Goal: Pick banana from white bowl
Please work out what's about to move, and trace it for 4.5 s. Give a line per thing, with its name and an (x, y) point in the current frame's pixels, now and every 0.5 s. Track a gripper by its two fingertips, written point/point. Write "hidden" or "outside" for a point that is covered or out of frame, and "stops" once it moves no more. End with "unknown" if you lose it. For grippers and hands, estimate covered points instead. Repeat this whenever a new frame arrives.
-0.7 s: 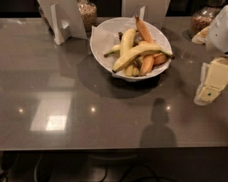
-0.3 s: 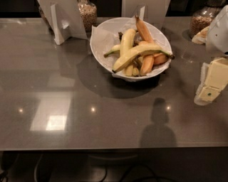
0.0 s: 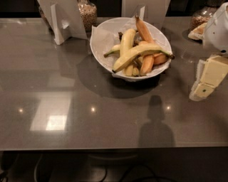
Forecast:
robot gripper with cream fingers: (189, 36)/(193, 98) (170, 19)/(173, 81) (157, 10)/(161, 71) (149, 6)/(155, 66) (145, 6)/(152, 67) (138, 26)/(143, 62) (136, 38)/(140, 60) (134, 43)/(138, 61) (132, 45)/(137, 62) (133, 47)/(136, 63)

